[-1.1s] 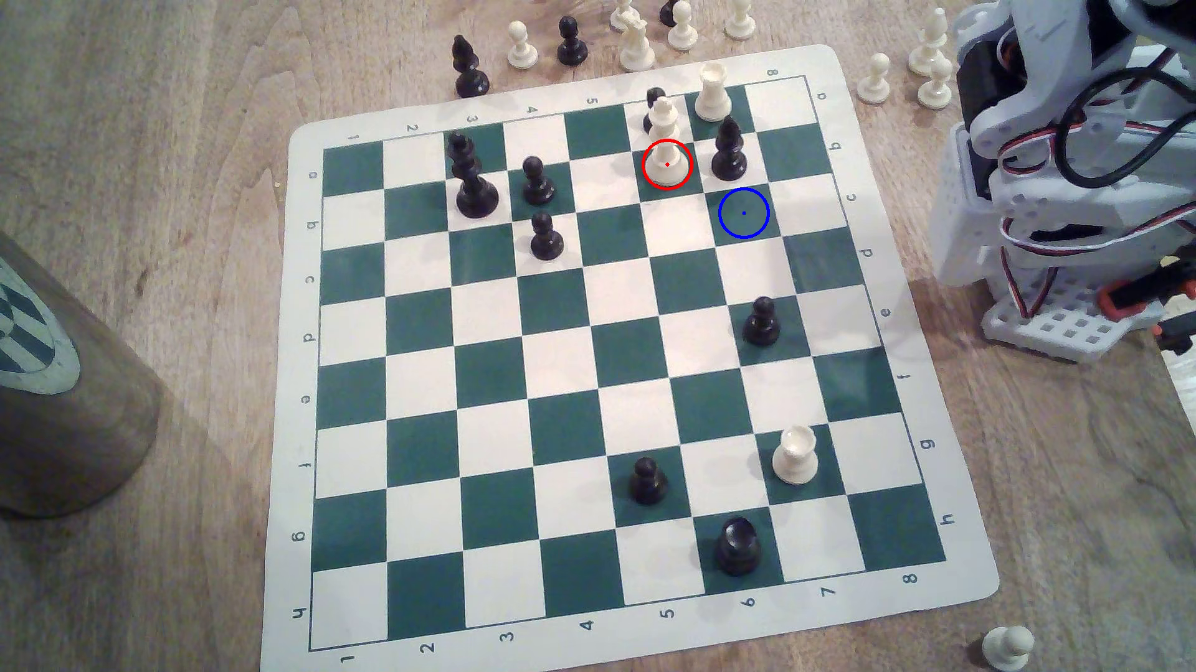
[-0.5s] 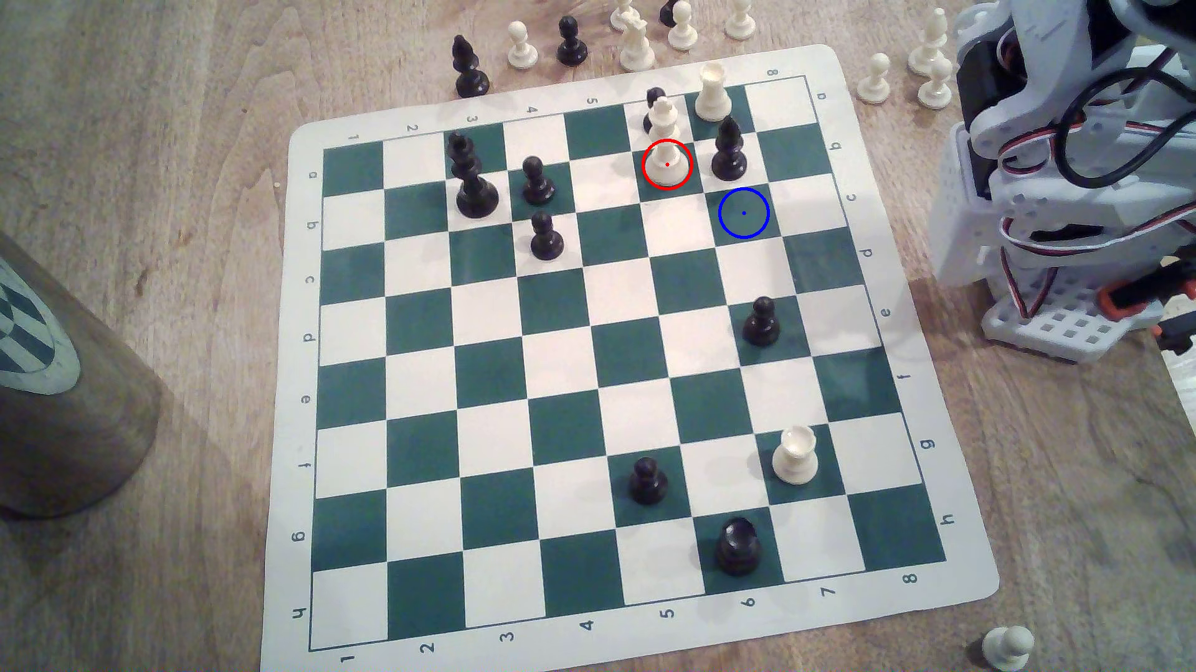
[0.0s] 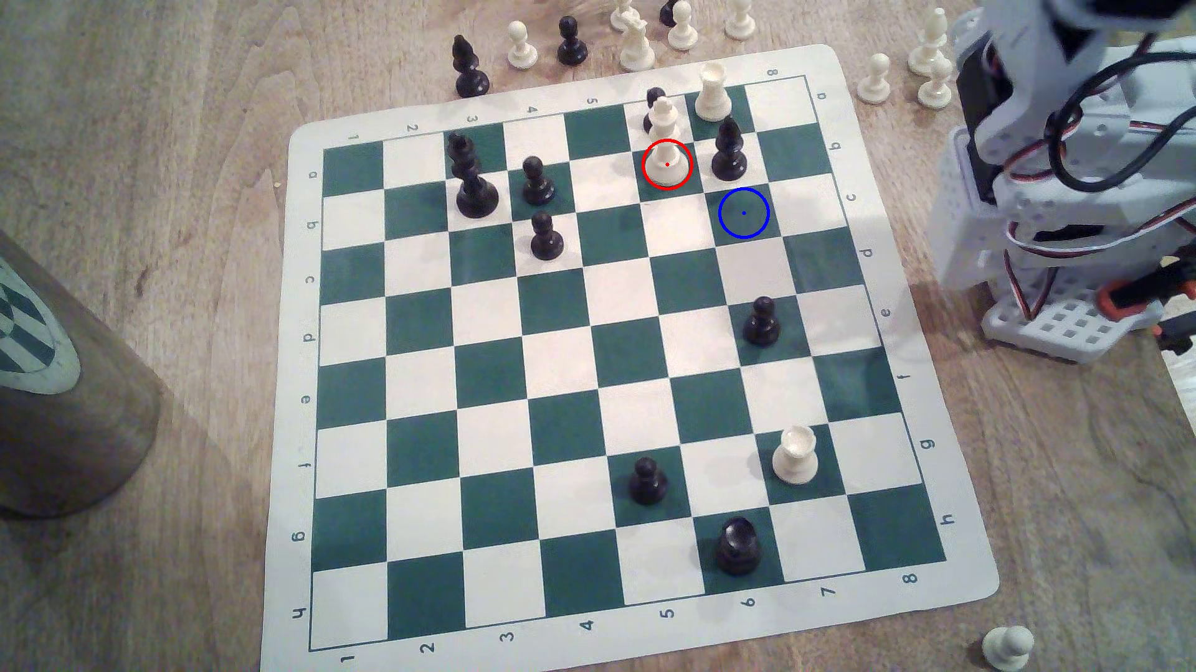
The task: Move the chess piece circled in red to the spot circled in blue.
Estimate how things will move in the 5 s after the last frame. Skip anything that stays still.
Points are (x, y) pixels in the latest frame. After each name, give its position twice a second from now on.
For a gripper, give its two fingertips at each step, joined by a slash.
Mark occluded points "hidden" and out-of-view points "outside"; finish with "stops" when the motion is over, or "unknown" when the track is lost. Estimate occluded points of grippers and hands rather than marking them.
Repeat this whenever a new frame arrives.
tall white chess piece: (665, 144) (665, 144) (665, 144) (665, 144) (665, 144) (665, 144) (665, 144) (665, 144) (667, 140) (672, 121) (696, 135)
gripper: outside outside (921, 76)/(921, 76) (947, 89)/(949, 81) (899, 77)/(910, 53) (861, 96)/(877, 69) (845, 99)/(858, 78) (836, 94)/(847, 75) (836, 97)/(845, 81) (843, 91)/(848, 83) (948, 92)/(950, 82)

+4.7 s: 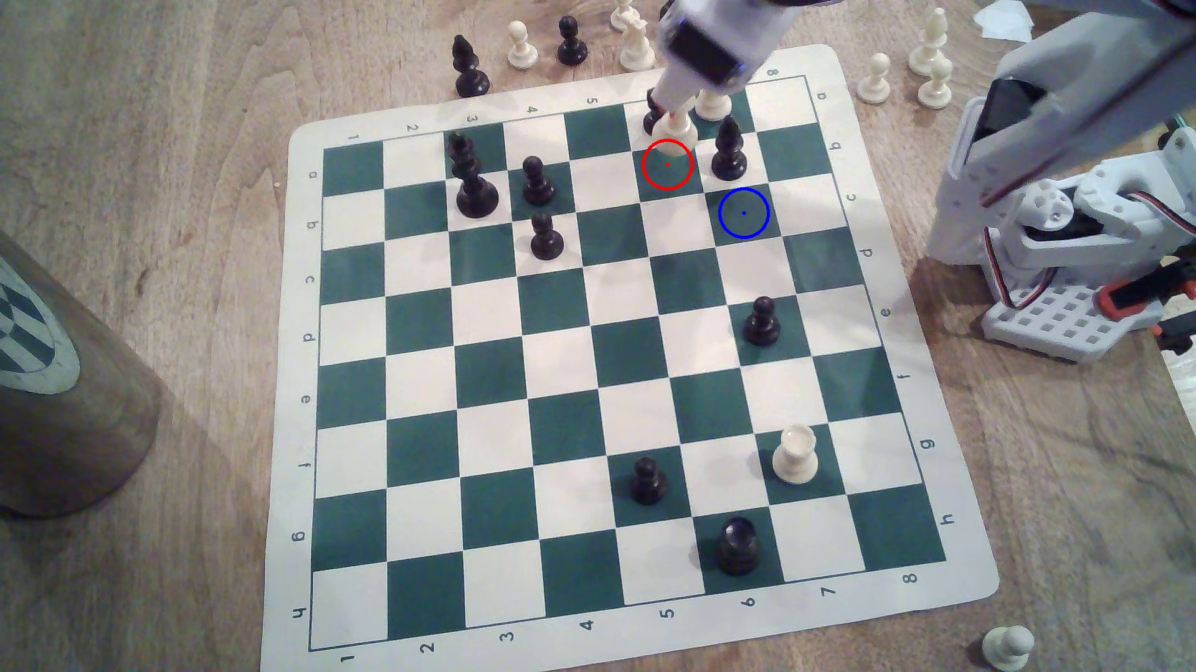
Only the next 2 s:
tall white chess piece: (675, 110) (710, 151) (746, 192) stops
gripper: (872, 71)/(876, 62) (963, 135)/(965, 125) (925, 172)/(927, 162) (912, 161)/(914, 152) (908, 162)/(910, 153)

